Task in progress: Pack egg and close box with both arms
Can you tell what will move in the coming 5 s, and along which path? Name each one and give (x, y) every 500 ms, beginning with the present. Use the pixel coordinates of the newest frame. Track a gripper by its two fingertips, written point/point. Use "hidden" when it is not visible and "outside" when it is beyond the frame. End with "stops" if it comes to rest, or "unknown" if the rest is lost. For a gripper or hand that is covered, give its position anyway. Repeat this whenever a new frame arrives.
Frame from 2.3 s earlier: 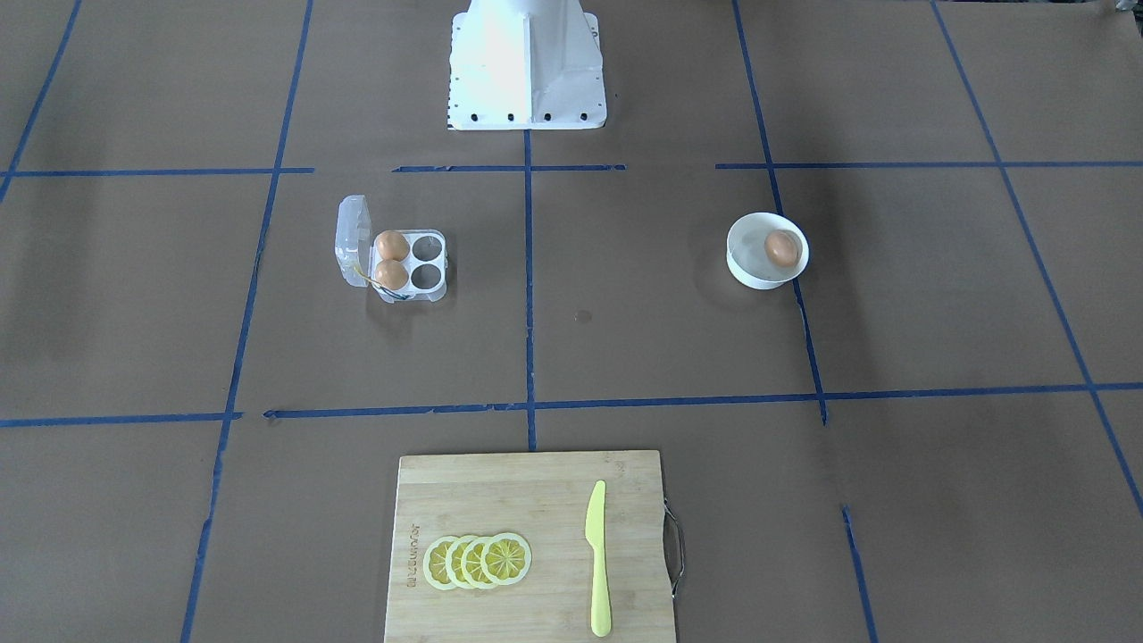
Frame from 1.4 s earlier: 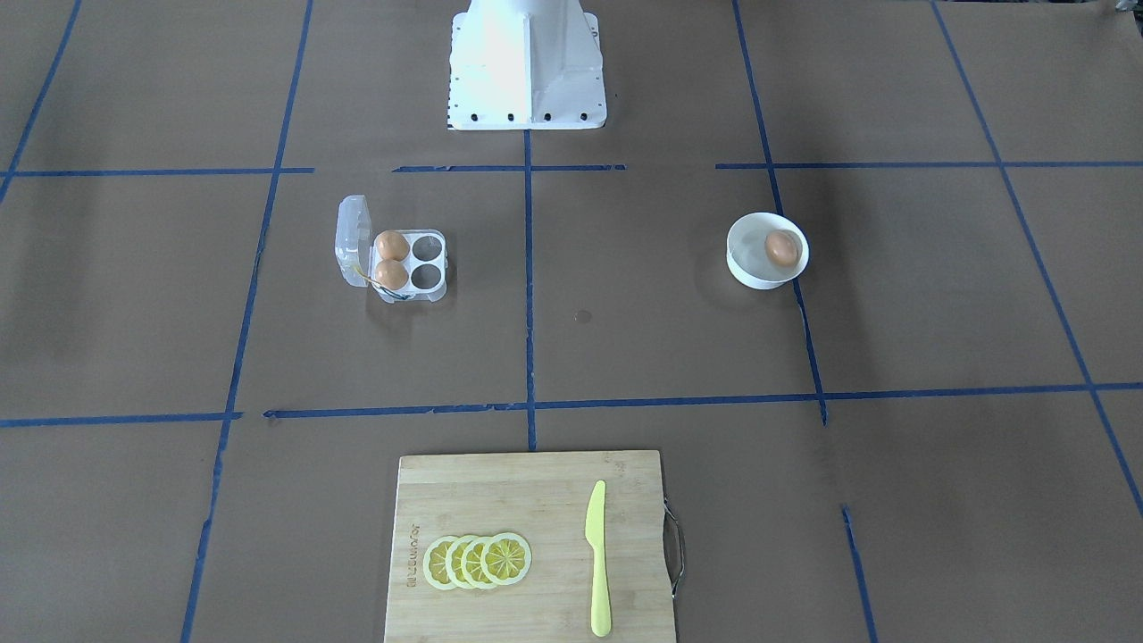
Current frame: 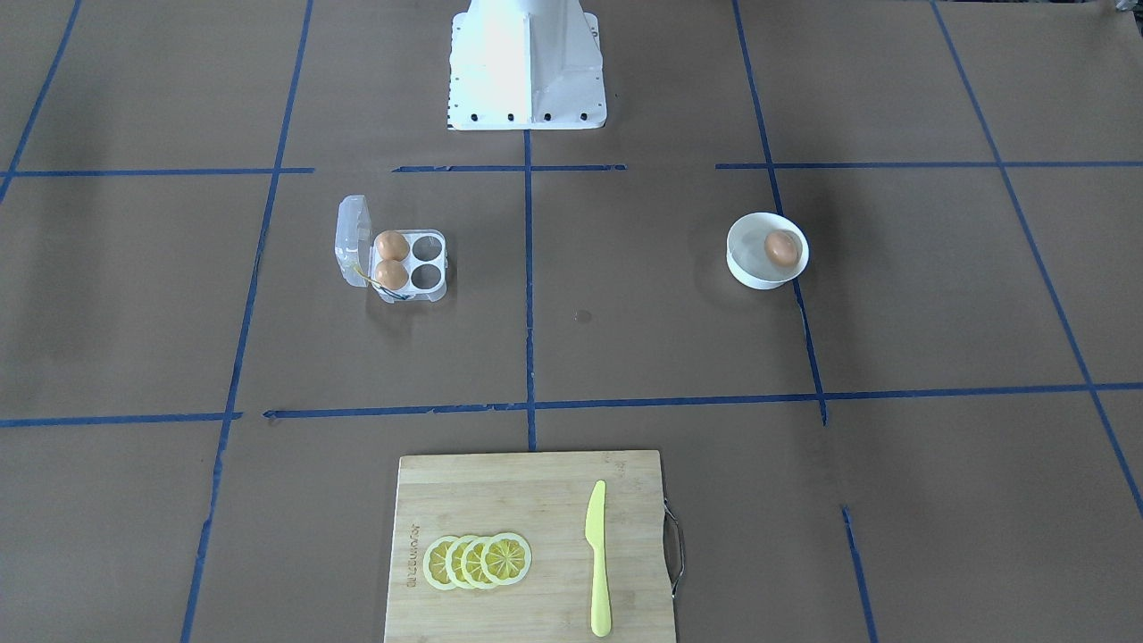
robot's left gripper: outside outside/(1137, 246) (1040, 261)/(978, 226) (865, 240)/(822, 222) (808, 241)/(770, 239) (781, 248)/(744, 255) (790, 252)/(752, 258) (802, 251)/(765, 256) (799, 250)/(762, 254) stops

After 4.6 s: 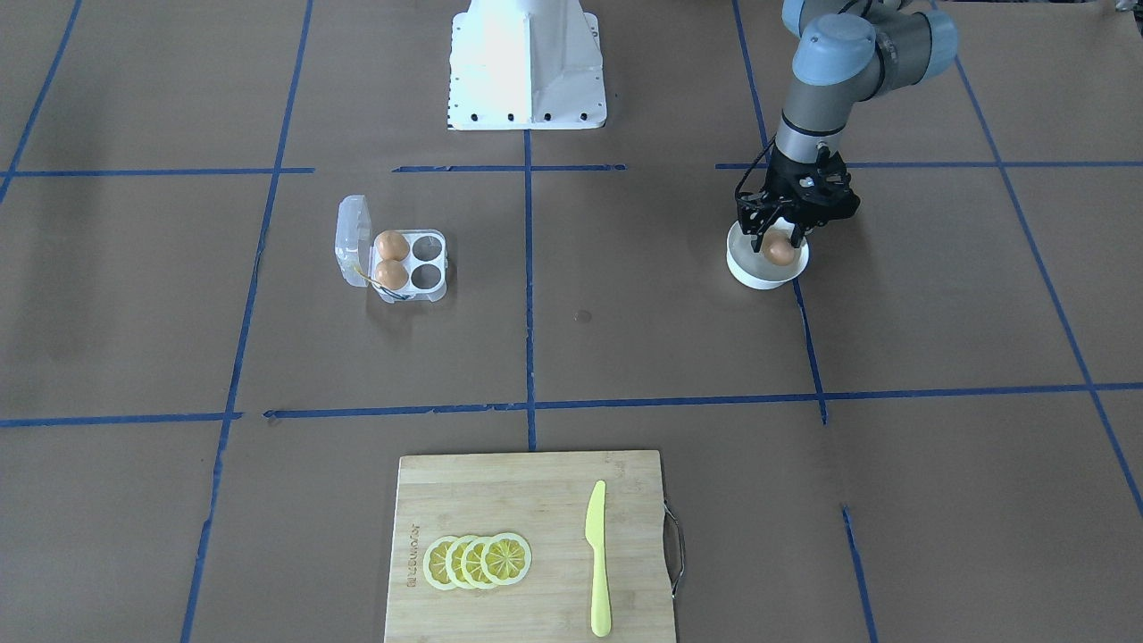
brown egg: (779, 246) (776, 245) (771, 246) (767, 247) (757, 249) (733, 251) (709, 253) (653, 251) (555, 244) (457, 237) (437, 238)
robot's left gripper: (793, 247)/(756, 250) (791, 247)/(754, 250) (787, 246)/(752, 249) (781, 247)/(752, 249) (775, 250)/(746, 252) (785, 252)/(754, 251) (759, 263)/(727, 252) (662, 263)/(636, 238) (568, 266)/(549, 240) (462, 255)/(452, 231) (424, 245)/(416, 222)

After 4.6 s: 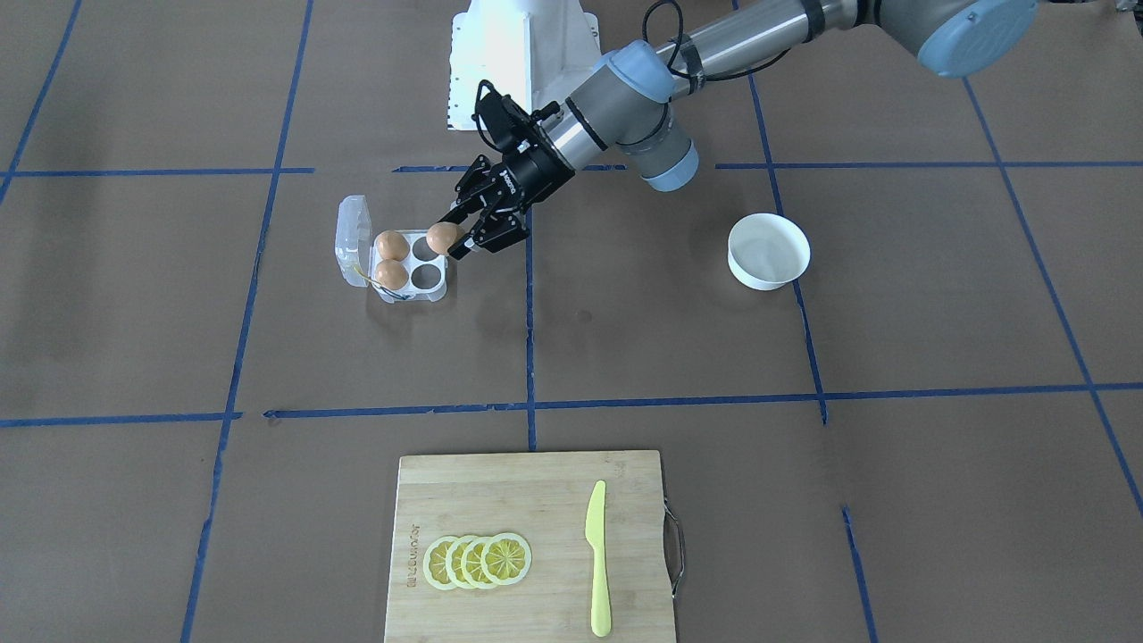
robot's left gripper: (453, 255)/(443, 231) (422, 245)/(414, 222) (420, 246)/(412, 222) (421, 246)/(411, 216) (427, 253)/(413, 218) (470, 283)/(445, 233) (583, 321)/(542, 269) (836, 356)/(759, 314) (1128, 354)/(1027, 339) outside outside

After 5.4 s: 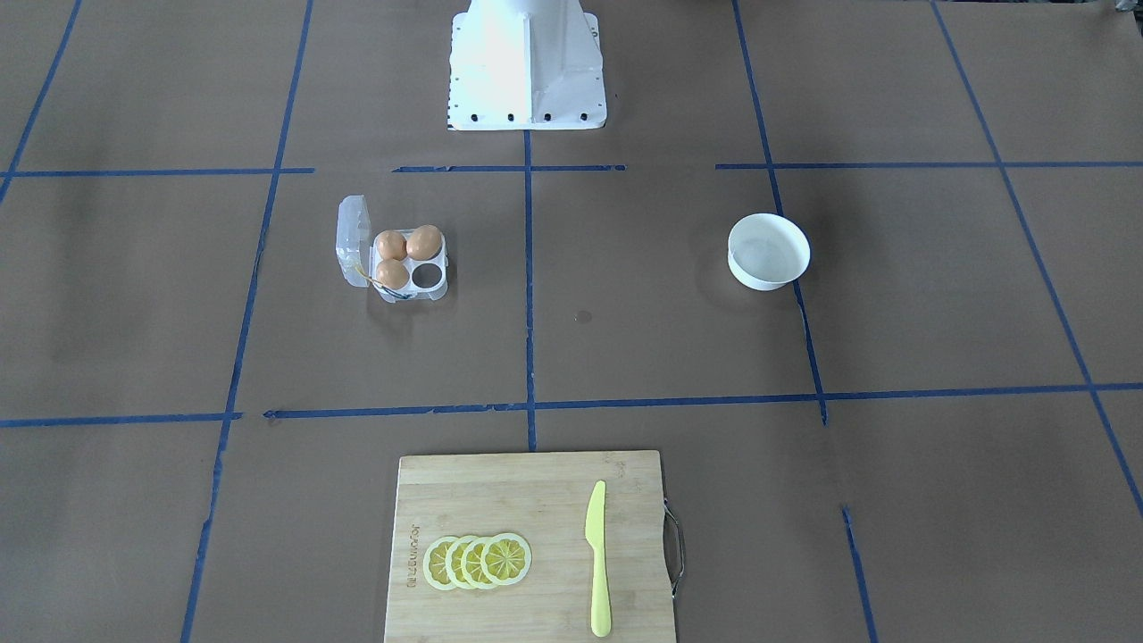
robot's right gripper: outside (145, 259)/(136, 260) (318, 252)/(314, 252) (377, 240)/(375, 240) (329, 258)/(325, 258) (183, 291)/(172, 291) outside outside outside outside outside

